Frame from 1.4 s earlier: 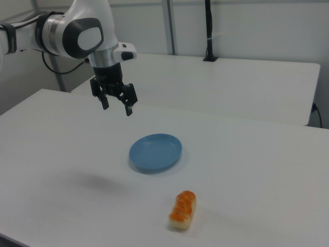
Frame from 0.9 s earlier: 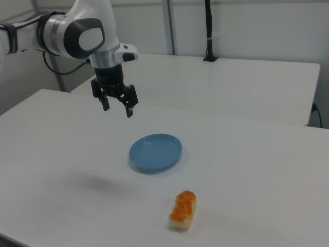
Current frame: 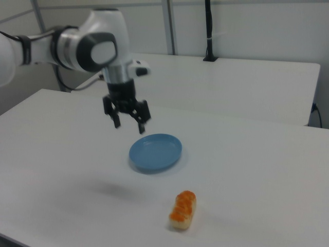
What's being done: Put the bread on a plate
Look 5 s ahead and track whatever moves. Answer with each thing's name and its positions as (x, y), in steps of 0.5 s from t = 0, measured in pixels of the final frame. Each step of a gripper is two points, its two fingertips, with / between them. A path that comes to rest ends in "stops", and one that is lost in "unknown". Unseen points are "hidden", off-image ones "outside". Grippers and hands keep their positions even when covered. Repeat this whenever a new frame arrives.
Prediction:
bread roll: (182, 210) (182, 210) (182, 210) (182, 209) (181, 193) (174, 178) (168, 163) (161, 149) stops
gripper: (142, 132)/(120, 127) (178, 168)/(153, 162) (193, 195)/(166, 190) (195, 209)/(171, 205) (190, 199)/(181, 197) (174, 144)/(163, 141) (165, 141)/(154, 137) (168, 142)/(150, 134) (162, 134)/(143, 126) (129, 118)/(107, 111) (118, 114)/(95, 108)

